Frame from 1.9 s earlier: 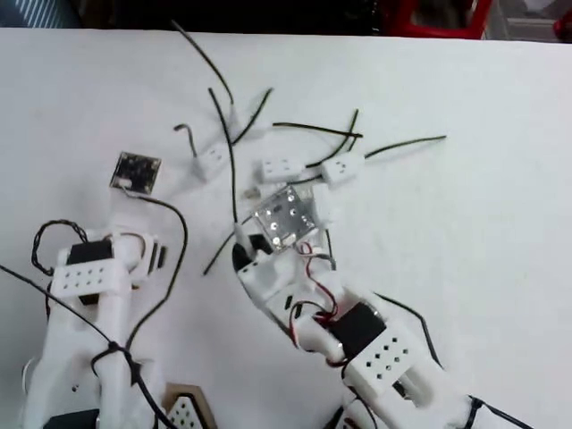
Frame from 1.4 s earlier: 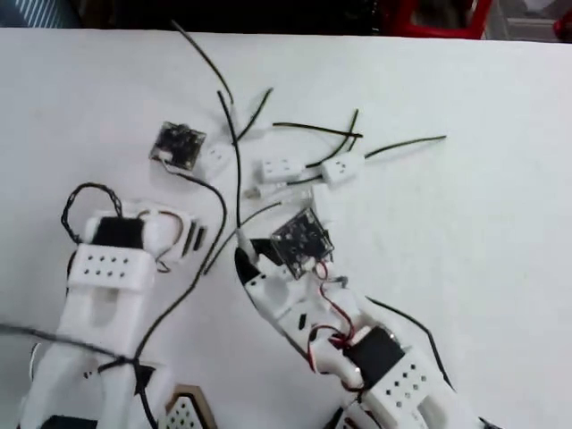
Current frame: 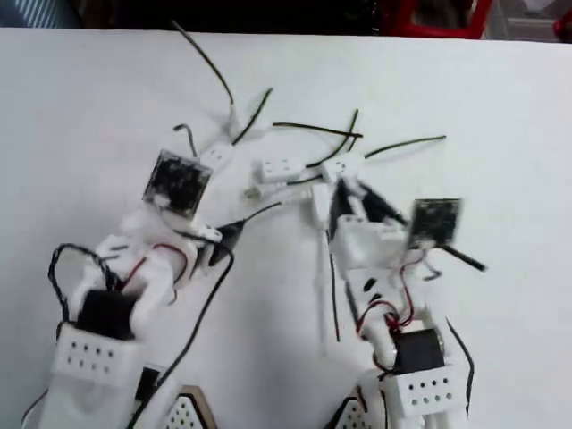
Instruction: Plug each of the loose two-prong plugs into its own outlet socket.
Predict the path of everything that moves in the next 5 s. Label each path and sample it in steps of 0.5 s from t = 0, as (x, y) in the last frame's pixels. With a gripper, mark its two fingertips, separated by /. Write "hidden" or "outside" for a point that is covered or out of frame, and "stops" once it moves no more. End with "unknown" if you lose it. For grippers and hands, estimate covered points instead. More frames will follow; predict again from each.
white plug with black cord: (352, 185) (376, 181) (399, 178) (384, 181) stops
white socket with black cord: (281, 170) (281, 170) (281, 170) (281, 170) (283, 170) (278, 160) (272, 150) (270, 148) stops
white plug with black cord: (265, 190) (265, 190) (265, 190) (265, 190) (265, 190) hidden hidden hidden (223, 231) (214, 241) (214, 243)
white socket with black cord: (215, 158) hidden hidden hidden hidden hidden hidden hidden (215, 158) (215, 147) (219, 125)
white plug with hooked black cord: (198, 167) hidden hidden hidden hidden hidden hidden hidden (198, 167) (197, 154) hidden
left gripper: (238, 218)/(245, 222) (251, 193)/(262, 204) (264, 168)/(279, 186) (268, 172)/(284, 187) (266, 179)/(282, 189) (256, 180)/(268, 190) (245, 180)/(253, 190) (242, 190)/(255, 200) (241, 201)/(261, 212) (234, 159)/(254, 175) (237, 141)/(257, 161)
right gripper: (341, 178)/(357, 180) (367, 171)/(382, 175) (392, 164)/(406, 170) (375, 167)/(390, 173) stops

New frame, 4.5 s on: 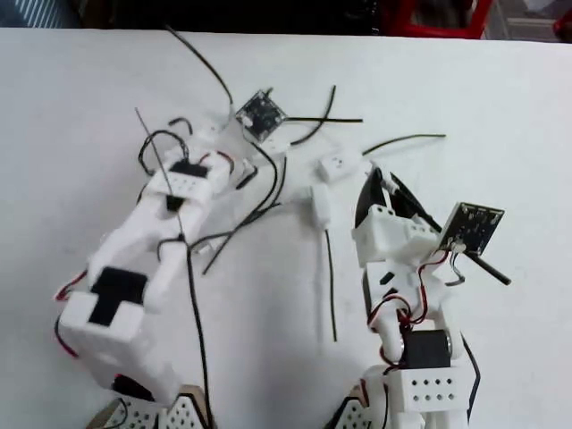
white plug with black cord: (387, 181) (387, 181) (387, 181) (387, 181) (387, 181) (387, 181) (387, 181) (377, 183) (368, 184) stops
white socket with black cord: (269, 147) (269, 147) (269, 147) (269, 147) (265, 146) (272, 149) (282, 155) (282, 159) (284, 160) (299, 165) (311, 174)
white socket with black cord: (215, 147) (219, 125) (222, 128) (223, 130) (214, 116) (223, 128) (233, 145) (232, 153) (228, 154) hidden hidden
white plug with hooked black cord: (197, 154) hidden hidden hidden hidden hidden hidden hidden hidden hidden (199, 181)
left gripper: (234, 159)/(254, 175) (237, 141)/(257, 161) (232, 143)/(248, 164) (228, 147)/(237, 172) (217, 134)/(227, 150) (226, 144)/(235, 161) (237, 156)/(245, 174) (246, 157)/(257, 174) (257, 154)/(269, 171) (272, 163)/(283, 183) (284, 175)/(295, 194)
right gripper: (377, 167)/(391, 173) (377, 167)/(391, 173) (377, 167)/(391, 173) (377, 167)/(391, 173) (377, 167)/(391, 173) (377, 167)/(391, 173) (377, 167)/(391, 173) (367, 171)/(382, 174) (359, 173)/(374, 175) stops

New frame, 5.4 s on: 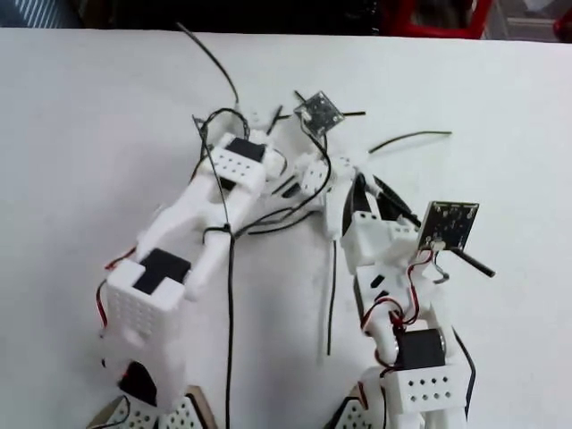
white plug with black cord: (368, 184) (368, 184) (368, 184) (368, 184) (368, 184) (368, 184) (368, 184) (368, 184) (368, 184) (368, 184) (344, 198)
white socket with black cord: (314, 176) (318, 175) (321, 176) (323, 178) (321, 179) (312, 190) (288, 227) (263, 264) (257, 265) stops
left gripper: (290, 172)/(301, 188) (306, 170)/(318, 187) (316, 170)/(330, 187) (319, 171)/(331, 187) (312, 171)/(324, 183) (305, 181)/(316, 195) (287, 211)/(299, 230) (268, 241)/(282, 265) (268, 240)/(281, 263) (268, 237)/(281, 273) (209, 231)/(223, 256)
right gripper: (359, 173)/(374, 175) (359, 173)/(374, 175) (359, 173)/(374, 175) (359, 173)/(374, 175) (359, 173)/(374, 175) (359, 173)/(374, 175) (359, 173)/(374, 175) (359, 173)/(374, 175) (359, 173)/(374, 175) (359, 173)/(374, 175) (334, 190)/(348, 189)

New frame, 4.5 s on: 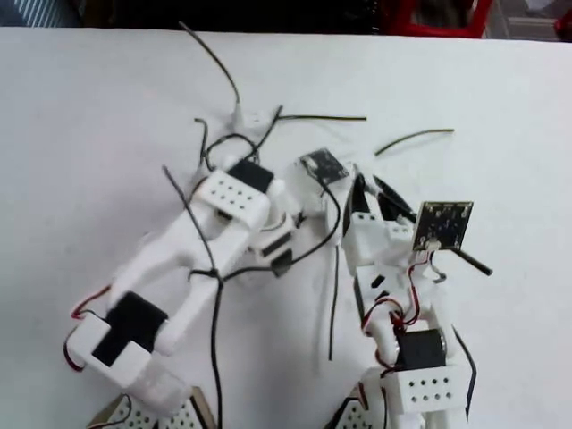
white plug with black cord: (368, 184) (344, 198) (319, 212) (283, 228) hidden hidden hidden hidden hidden hidden hidden
white socket with black cord: (255, 268) (255, 268) (255, 268) (255, 268) (255, 268) (253, 269) (253, 269) (252, 268) (254, 270) (266, 266) (317, 240)
white socket with black cord: (333, 220) (333, 220) (333, 220) (333, 220) (333, 220) (333, 220) (333, 220) (333, 220) (333, 220) (336, 219) (350, 213)
white plug with black cord: (312, 211) (312, 211) (312, 211) (312, 211) (312, 211) (312, 211) (312, 211) (312, 211) (312, 211) (315, 210) (329, 206)
left gripper: (268, 237)/(281, 273) (209, 231)/(223, 256) (149, 226)/(164, 238) (114, 223)/(126, 227) (99, 219)/(109, 220) (94, 215)/(104, 216) stops
right gripper: (359, 173)/(374, 175) (334, 190)/(348, 189) (308, 207)/(322, 203) (267, 225)/(282, 220) (239, 252)/(256, 245) (240, 270)/(257, 261) (245, 270)/(262, 261) (245, 269)/(262, 260) (246, 272)/(263, 263) (259, 271)/(276, 261) (306, 243)/(324, 236)

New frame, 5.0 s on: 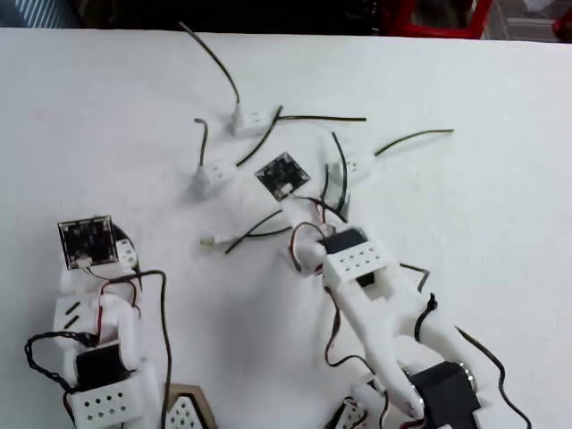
white plug with black cord: hidden hidden (293, 234) (296, 235) (300, 236) (305, 237) (314, 256) (318, 268) hidden hidden hidden
white socket with black cord: (317, 240) (312, 237) (308, 234) (310, 233) (316, 232) (323, 232) (330, 241) (333, 247) stops
white socket with black cord: (353, 168) (353, 168) (353, 168) hidden hidden hidden hidden hidden hidden (288, 272) (288, 272)
right gripper: (306, 243)/(324, 236) (323, 213)/(342, 208) (340, 182)/(361, 181) (356, 160)/(377, 161) (372, 144)/(392, 146) (387, 127)/(407, 131) (389, 126)/(409, 129) (329, 178)/(349, 175) (269, 221)/(292, 213) (234, 240)/(261, 228) (219, 238)/(244, 227)

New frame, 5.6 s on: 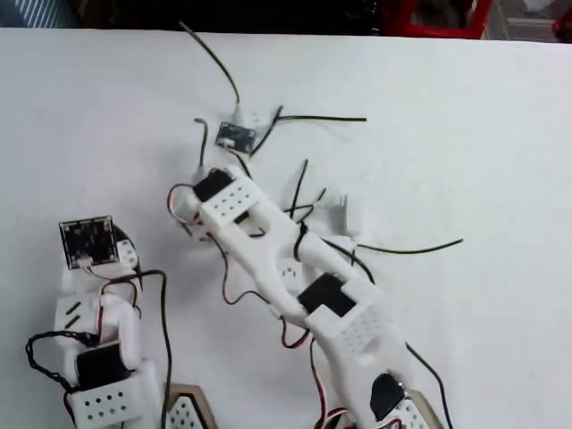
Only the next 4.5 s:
white plug with black cord: (219, 240) (215, 239) (215, 240) (215, 240) (215, 240) (217, 239) (223, 236) (231, 242) (235, 244) (238, 242)
right gripper: (201, 237)/(223, 225) (201, 238)/(224, 227) (198, 241)/(221, 231) (193, 239)/(218, 230) (190, 238)/(217, 229) (197, 239)/(220, 230) (210, 239)/(229, 230) (224, 248)/(241, 239) (231, 252)/(246, 243) (231, 247)/(246, 238)

